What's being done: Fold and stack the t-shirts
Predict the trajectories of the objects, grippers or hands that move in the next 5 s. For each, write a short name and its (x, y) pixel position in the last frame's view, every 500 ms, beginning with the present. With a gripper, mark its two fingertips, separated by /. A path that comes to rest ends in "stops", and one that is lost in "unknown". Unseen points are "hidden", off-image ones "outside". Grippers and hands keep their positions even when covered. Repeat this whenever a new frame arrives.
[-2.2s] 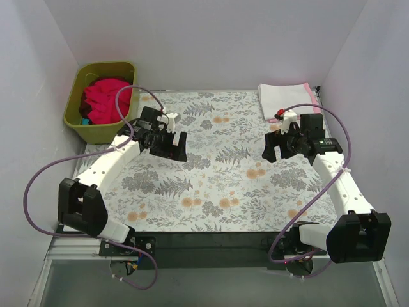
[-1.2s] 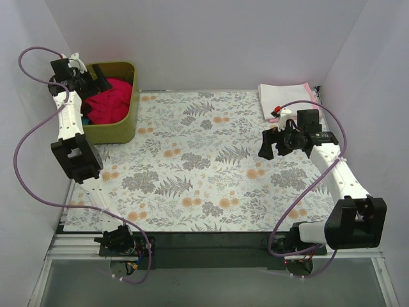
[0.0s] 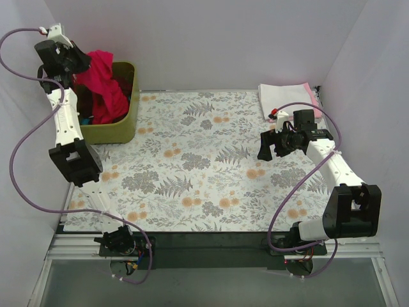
bright red t-shirt: (104, 88) (111, 65) (166, 58) (215, 93) (212, 123) (209, 154) (209, 162) (210, 161) (216, 159) (222, 156) (220, 160)
robot's left gripper: (90, 58)/(91, 57) (91, 4)/(92, 4) outside (182, 42)/(183, 43) (177, 132)/(191, 143) (171, 160)/(184, 167) (173, 152)/(183, 155) (177, 150)/(187, 151) (187, 150)/(188, 150) (166, 101)/(167, 101) (148, 106)/(156, 108)
robot's right gripper: (258, 157)/(274, 151) (259, 156)/(275, 150) (260, 155)/(275, 149) (264, 155)/(280, 149) (269, 162)/(284, 155) (252, 172)/(264, 163) (255, 171)/(255, 171) (262, 163)/(262, 163) (266, 161)/(266, 161) (284, 172)/(284, 172) (284, 185)/(288, 176)

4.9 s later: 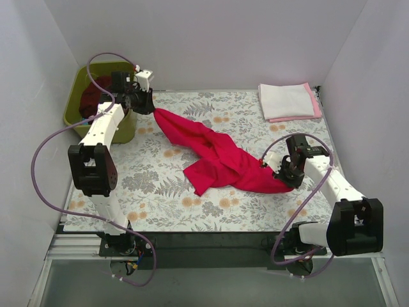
bright red t-shirt: (219, 159) (222, 164) (222, 164) (222, 164) (215, 176) (210, 184) (210, 186) (210, 187) (212, 174) (214, 156) (216, 152)
robot's left gripper: (153, 108)/(156, 109) (174, 119)/(183, 122) (203, 139)/(214, 141) (211, 139)/(212, 139) (161, 152)/(162, 153) (132, 196)/(138, 202) (141, 152)/(153, 157) (143, 150)/(157, 153) (157, 153)/(158, 154) (144, 111)/(145, 111) (142, 105)/(143, 105)
robot's right gripper: (289, 187)/(289, 186) (272, 165)/(276, 159) (276, 164)/(282, 160) (279, 166)/(284, 163) (282, 165)/(287, 162) (286, 166)/(291, 162) (282, 163)/(289, 159) (278, 165)/(286, 161) (282, 162)/(282, 162) (300, 135)/(300, 135) (304, 117)/(304, 117)

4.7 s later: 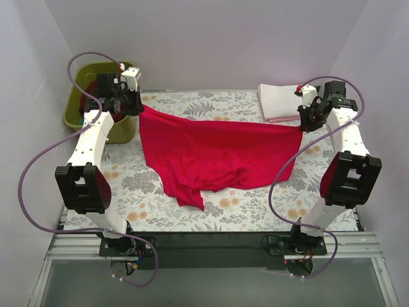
bright red t-shirt: (213, 153) (217, 152) (217, 169) (216, 169) (215, 169) (215, 169) (216, 169) (216, 169) (214, 164) (215, 131) (216, 98)
robot's left gripper: (143, 108)/(144, 108) (147, 117)/(148, 117) (145, 175)/(150, 180) (147, 168)/(155, 170) (142, 176)/(151, 177) (143, 180)/(152, 181) (145, 182)/(153, 182) (151, 177)/(152, 177) (144, 149)/(145, 149) (123, 77)/(124, 78) (81, 49)/(83, 49)
robot's right gripper: (301, 129)/(301, 129) (304, 120)/(304, 120) (297, 163)/(297, 163) (296, 166)/(296, 166) (296, 166)/(296, 166) (295, 167)/(295, 167) (295, 167)/(295, 167) (294, 166)/(294, 166) (295, 152)/(295, 152) (309, 88)/(309, 88) (346, 64)/(346, 64)

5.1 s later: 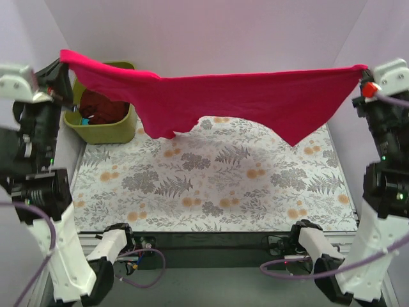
bright red t-shirt: (219, 98) (219, 140) (217, 167) (215, 191) (216, 190) (217, 189) (217, 193) (217, 197) (217, 201) stops
robot's left gripper: (61, 56)/(64, 56) (1, 77)/(5, 77) (116, 106)/(118, 106) (153, 126)/(154, 126) (154, 115)/(156, 115) (152, 124)/(153, 124) (158, 167)/(159, 167) (160, 191)/(161, 191) (162, 186)/(163, 186) (161, 193)/(162, 194) (159, 196)/(165, 202)
robot's right gripper: (364, 66)/(364, 66) outside (318, 112)/(318, 112) (296, 133)/(296, 133) (293, 123)/(293, 123) (293, 123)/(293, 123) (297, 135)/(297, 135) (296, 146)/(296, 146) (297, 147)/(297, 147) (298, 152)/(298, 152) (301, 158)/(305, 149)

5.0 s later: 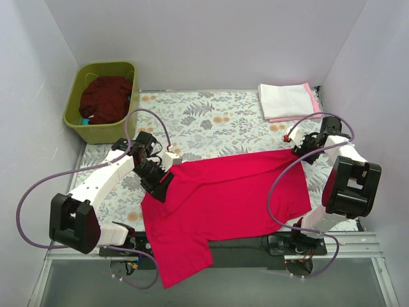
bright red t-shirt: (217, 203) (217, 202) (217, 195) (214, 179) stops
robot's left gripper: (159, 195)/(165, 201) (156, 172)/(162, 174) (154, 172)/(157, 173) (153, 145)/(158, 146) (173, 144)/(180, 147) (188, 154)/(194, 159) (191, 150)/(197, 155) (194, 157)/(194, 158) (193, 158)/(195, 161) (196, 149)/(200, 154) (196, 157)/(197, 158)
robot's right gripper: (301, 159)/(306, 149) (297, 140)/(300, 136) (289, 154)/(290, 152) (287, 138)/(290, 134) (293, 136)/(297, 130) (292, 148)/(295, 141) (292, 150)/(293, 148) stops

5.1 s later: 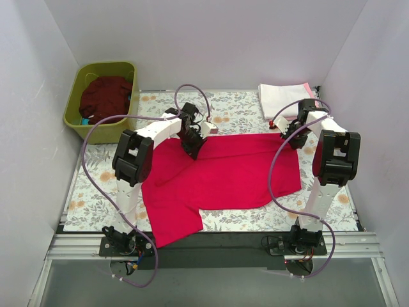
robot's left gripper: (195, 159)/(196, 160) (194, 161)/(194, 162) (183, 153)/(187, 156) (172, 148)/(177, 150) (181, 158)/(186, 161) (181, 154)/(186, 158) (181, 150)/(186, 155) (182, 153)/(184, 155) (189, 165)/(190, 166) (195, 174)/(198, 177) (164, 156)/(168, 157)
robot's right gripper: (293, 149)/(293, 149) (294, 151)/(294, 151) (293, 144)/(295, 138) (279, 144)/(281, 141) (280, 146)/(281, 144) (280, 146)/(282, 144) (280, 148)/(282, 145) (281, 148)/(282, 145) (281, 148)/(283, 145) (281, 148)/(283, 145) (280, 149)/(280, 149)

